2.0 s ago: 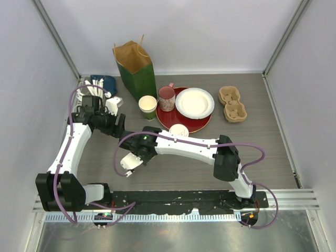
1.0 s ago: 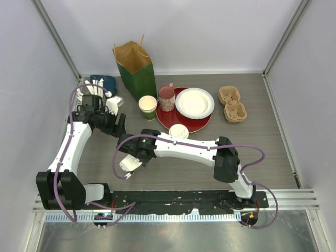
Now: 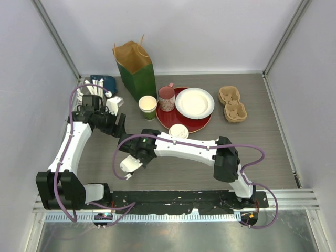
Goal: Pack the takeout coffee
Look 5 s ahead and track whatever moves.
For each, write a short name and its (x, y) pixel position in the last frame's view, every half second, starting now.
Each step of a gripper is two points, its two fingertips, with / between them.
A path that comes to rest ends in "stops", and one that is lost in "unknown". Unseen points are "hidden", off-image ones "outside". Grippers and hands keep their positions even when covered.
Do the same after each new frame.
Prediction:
robot's left gripper: (114, 129)/(125, 134) (115, 130)/(126, 135) (116, 131)/(127, 136) (130, 136)/(130, 136) (138, 142)/(138, 142) (143, 145)/(143, 145) (141, 137)/(141, 137) (141, 144)/(141, 144) (141, 137)/(141, 138) (140, 144)/(140, 144) (139, 133)/(139, 133)
robot's right gripper: (153, 148)/(153, 148) (155, 150)/(150, 145) (155, 154)/(143, 139) (151, 126)/(151, 126) (144, 127)/(144, 127) (147, 146)/(147, 146) (142, 137)/(142, 137) (147, 147)/(147, 147) (141, 136)/(141, 136) (145, 141)/(145, 141) (140, 137)/(140, 137)

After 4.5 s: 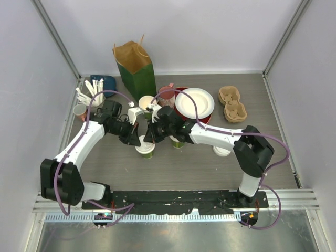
green paper bag: (135, 71) (135, 71) (135, 71) (135, 71) (135, 71) (133, 67) (133, 70) (143, 111) (156, 142) (164, 164) (163, 160)
robot's left gripper: (140, 144)/(140, 144) (139, 133)/(139, 133) (124, 117)/(135, 124) (120, 83)/(133, 90) (135, 68)/(144, 75) (137, 71)/(138, 71) (137, 52)/(137, 52) (133, 120)/(133, 120) (159, 152)/(159, 152) (168, 158)/(168, 158) (172, 160)/(172, 160)
robot's right gripper: (145, 141)/(145, 141) (140, 137)/(140, 137) (155, 109)/(166, 105) (196, 101)/(213, 100) (198, 110)/(215, 108) (197, 112)/(214, 110) (200, 108)/(216, 106) (211, 70)/(229, 69) (188, 86)/(205, 82) (181, 117)/(199, 111) (175, 137)/(190, 131)

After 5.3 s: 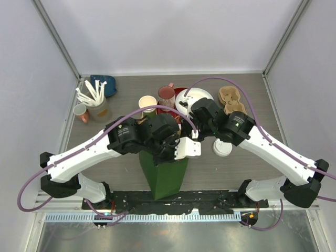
green paper bag: (163, 157) (174, 157) (180, 157) stops
robot's left gripper: (174, 161)/(174, 162) (174, 138)/(174, 161) (147, 112)/(158, 129) (153, 116)/(162, 133) (156, 119)/(164, 135) (149, 113)/(158, 129) (150, 112)/(158, 127) (152, 109)/(160, 126) (149, 110)/(157, 127) (150, 116)/(158, 128) (150, 108)/(159, 120)
robot's right gripper: (180, 140)/(183, 139) (186, 140)/(186, 140) (189, 137)/(189, 137) (187, 143)/(188, 130) (188, 108)/(200, 95) (232, 78)/(247, 81) (237, 90)/(248, 97) (237, 97)/(247, 105) (241, 100)/(250, 109) (246, 92)/(256, 101) (238, 100)/(247, 109)

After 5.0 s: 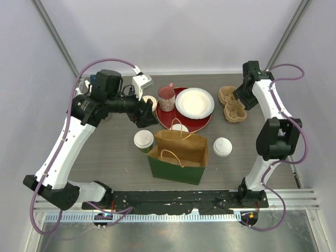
green paper bag: (178, 157) (178, 157) (178, 157) (178, 157) (178, 157) (178, 157) (178, 157) (180, 154) (185, 152) (187, 153) (189, 154)
brown cardboard cup carrier: (233, 104) (233, 104) (233, 103) (233, 102) (236, 90) (240, 67) (207, 72) (196, 105) (191, 126) (187, 135) (188, 143)
robot's left gripper: (150, 109)/(158, 121) (152, 118)/(159, 129) (150, 119)/(157, 131) (150, 119)/(157, 131) (152, 117)/(158, 130) (152, 115)/(160, 127) (160, 127)/(164, 137) (163, 136)/(163, 136) (167, 137)/(167, 137) (169, 136)/(169, 136) (165, 138)/(165, 138)
robot's right gripper: (238, 100)/(246, 109) (230, 94)/(236, 104) (231, 102)/(234, 106) (232, 101)/(233, 103) (235, 97)/(235, 97) (242, 76)/(242, 76) (211, 79)/(211, 79) (204, 111)/(204, 111) (197, 130)/(197, 130) (189, 143)/(189, 143) (191, 146)/(191, 146)

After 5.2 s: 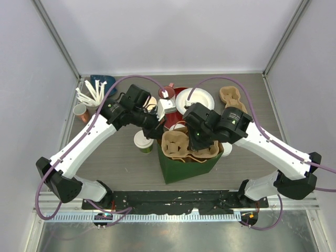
green paper bag: (189, 155) (189, 151) (187, 151) (186, 154) (184, 156) (185, 156) (184, 157) stops
brown cardboard cup carrier: (190, 145) (186, 149) (187, 150) (185, 154) (183, 157) (183, 158) (182, 162) hidden hidden (181, 163) (181, 164)
robot's right gripper: (191, 148)/(191, 148) (192, 152)/(192, 152) (191, 153)/(191, 153) (191, 160)/(191, 160) (189, 161)/(189, 161) (191, 161)/(191, 161) (188, 163)/(188, 163) (188, 165)/(188, 165) (188, 166)/(188, 166) (180, 162)/(189, 161) (173, 157)/(190, 155)

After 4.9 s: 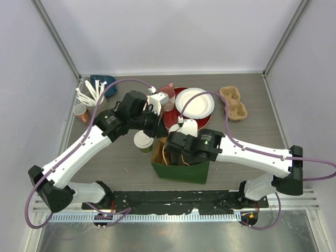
green paper bag: (181, 159) (186, 159) (185, 159) (185, 157) (184, 154) (184, 153) (185, 152) (186, 152) (187, 152) (188, 152) (190, 152)
brown cardboard cup carrier: (181, 163) (184, 164) (183, 164) (182, 162) (181, 160) (182, 159) (182, 158) (183, 158) (183, 158) (185, 158) (187, 159)
robot's left gripper: (168, 134)/(168, 134) (167, 135)/(168, 135) (167, 136)/(167, 136) (166, 136)/(166, 136) (166, 132)/(166, 132) (165, 131)/(165, 131) (167, 131)/(167, 131) (151, 119)/(163, 125) (145, 133)/(149, 135) (148, 137)/(152, 142) (147, 140)/(152, 144)
robot's right gripper: (176, 160)/(192, 158) (175, 149)/(192, 150) (180, 126)/(197, 133) (189, 113)/(208, 124) (193, 99)/(214, 102) (204, 132)/(220, 132) (210, 139)/(210, 139) (210, 139)/(210, 139) (207, 137)/(213, 138) stops

